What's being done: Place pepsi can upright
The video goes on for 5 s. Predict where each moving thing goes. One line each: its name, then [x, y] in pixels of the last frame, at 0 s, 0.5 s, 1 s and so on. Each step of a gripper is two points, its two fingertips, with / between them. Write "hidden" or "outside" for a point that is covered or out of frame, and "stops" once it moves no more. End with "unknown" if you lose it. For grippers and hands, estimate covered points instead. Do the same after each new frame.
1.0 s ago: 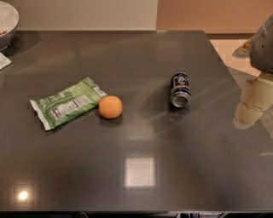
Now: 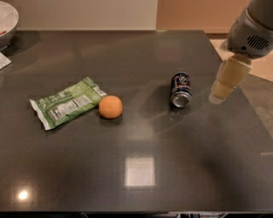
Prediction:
blue pepsi can: [181, 90] [181, 90] [181, 90] [181, 90] [181, 90] [181, 90] [181, 90] [182, 90] [183, 88] [179, 83] [176, 78]
robot gripper: [215, 100]/[222, 47] [196, 87]/[217, 48] [177, 79]/[215, 52] [166, 78]/[210, 60] [159, 78]/[207, 67] [157, 82]/[207, 73] [163, 86]/[200, 80] [168, 86]/[192, 83] [170, 82]/[190, 77] [167, 77]/[185, 71] [164, 73]/[179, 65]

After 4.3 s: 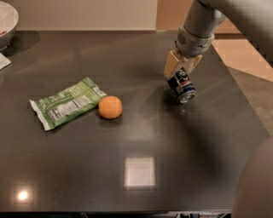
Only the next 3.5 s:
blue pepsi can: [180, 85] [177, 80] [173, 75] [170, 72] [169, 73] [169, 75] [168, 78] [167, 81]
robot gripper: [168, 78]/[187, 73] [165, 74]/[181, 67] [163, 70]/[174, 61] [161, 69]/[171, 57] [162, 71]/[172, 56] [163, 74]/[172, 57] [163, 78]/[173, 60] [163, 81]/[173, 64]

